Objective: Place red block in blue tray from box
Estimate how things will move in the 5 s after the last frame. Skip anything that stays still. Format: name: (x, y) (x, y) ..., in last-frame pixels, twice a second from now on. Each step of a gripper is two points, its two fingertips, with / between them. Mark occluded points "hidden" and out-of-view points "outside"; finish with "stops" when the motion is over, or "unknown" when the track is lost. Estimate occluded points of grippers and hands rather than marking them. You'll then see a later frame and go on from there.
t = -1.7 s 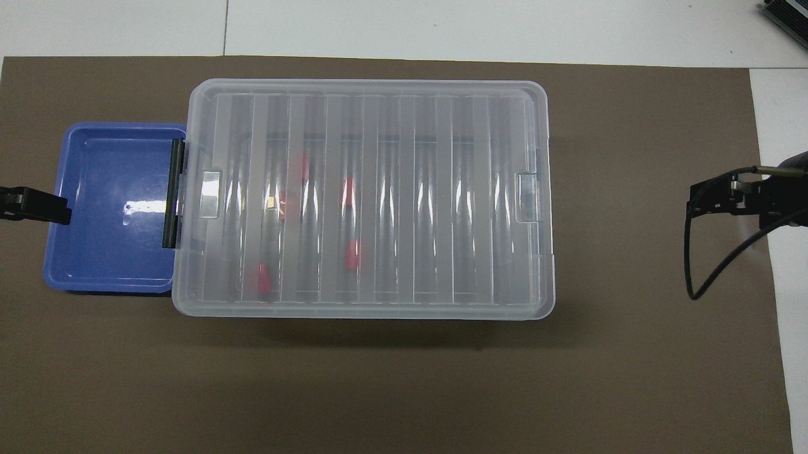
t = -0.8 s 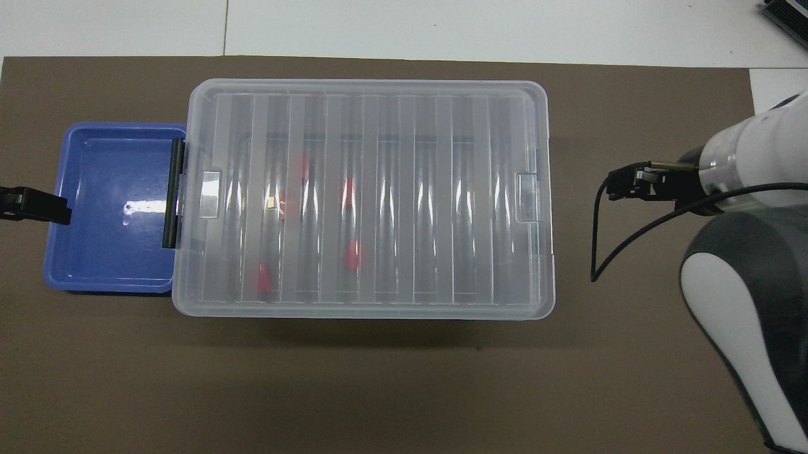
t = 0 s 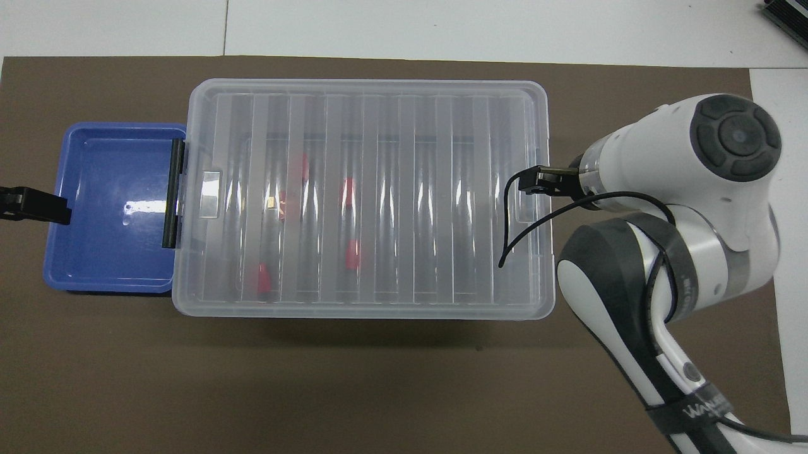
clear plastic lid: (366, 197) (397, 197) (436, 198) (478, 200) (493, 201) (500, 201) (506, 201) stops
red block: (288, 207) (288, 207) (288, 207) (288, 207) (288, 207) (288, 207) (288, 207) (288, 207) (288, 207) (287, 206) (255, 196)
robot's left gripper: (60, 215)/outside (60, 215)/outside (60, 215)/outside (62, 215)/outside (80, 212)/(8, 207) (189, 164)/(125, 181) (277, 169)/(228, 181) (301, 186)/(258, 196) (303, 195)/(265, 206) (292, 199)/(277, 203) (266, 176)/(247, 182)
robot's right gripper: (579, 204)/(527, 198) (596, 214)/(551, 210) (654, 209)/(609, 210) (694, 208)/(650, 214) (701, 207)/(657, 215) (713, 208)/(670, 217) (720, 208)/(675, 217) (737, 199)/(685, 209) (737, 208)/(675, 207) (729, 210)/(660, 204) (770, 211)/(700, 200)

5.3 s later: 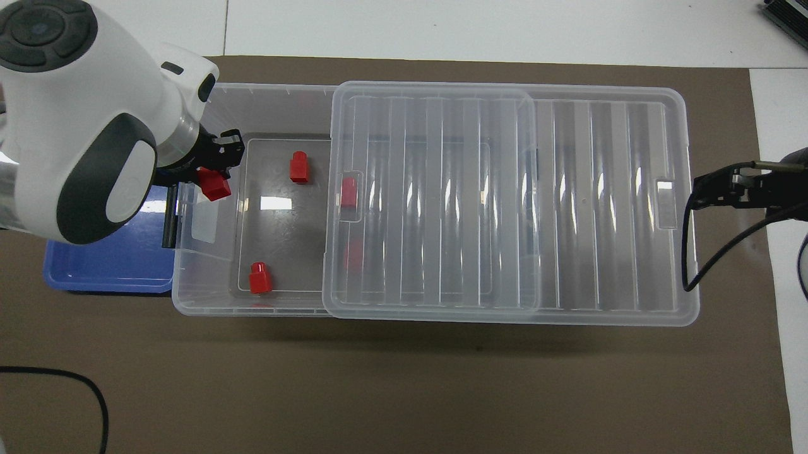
clear plastic lid: (509, 202) (509, 202) (509, 202) (509, 202) (509, 202) (501, 202) (434, 199) (396, 199) (374, 198) (366, 198) (366, 198)
red block: (213, 184) (83, 176) (69, 174) (103, 185) (127, 197) stops
robot's left gripper: (222, 170)/(200, 178) (92, 166)/(68, 166) (80, 166)/(60, 164) (115, 180)/(97, 178) (135, 192)/(118, 190) (122, 188)/(80, 182) (73, 180)/(8, 172) (85, 196)/(17, 189) (101, 203)/(33, 197) (100, 203)/(30, 196) (92, 212)/(20, 206)
robot's right gripper: (767, 213)/(697, 202) (760, 215)/(695, 202) (743, 208)/(709, 201) (723, 199)/(723, 199) (710, 202)/(709, 201) (678, 201)/(678, 201) (620, 201)/(619, 201) (582, 201)/(581, 201) (562, 199)/(561, 199) (556, 198)/(556, 198) (616, 201)/(595, 198)

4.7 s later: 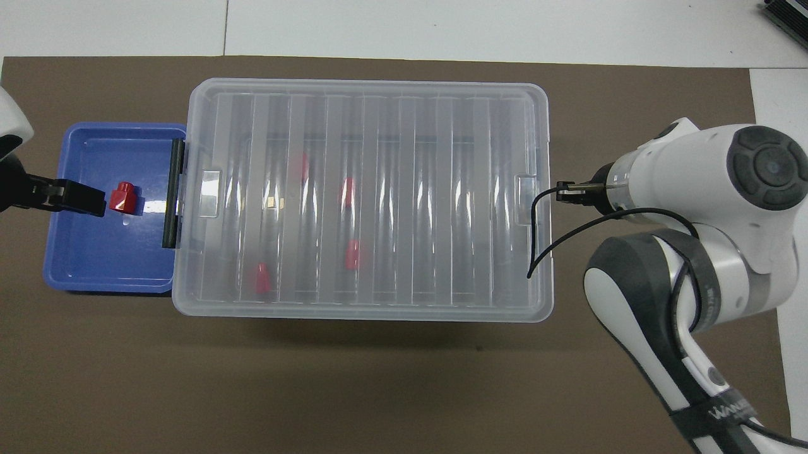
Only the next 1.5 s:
robot's left gripper: (96, 206)/(25, 200) (89, 214)/(16, 208) stops
robot's right gripper: (573, 197)/(572, 197) (678, 203)/(634, 195) (754, 209)/(687, 195) (760, 218)/(690, 208)

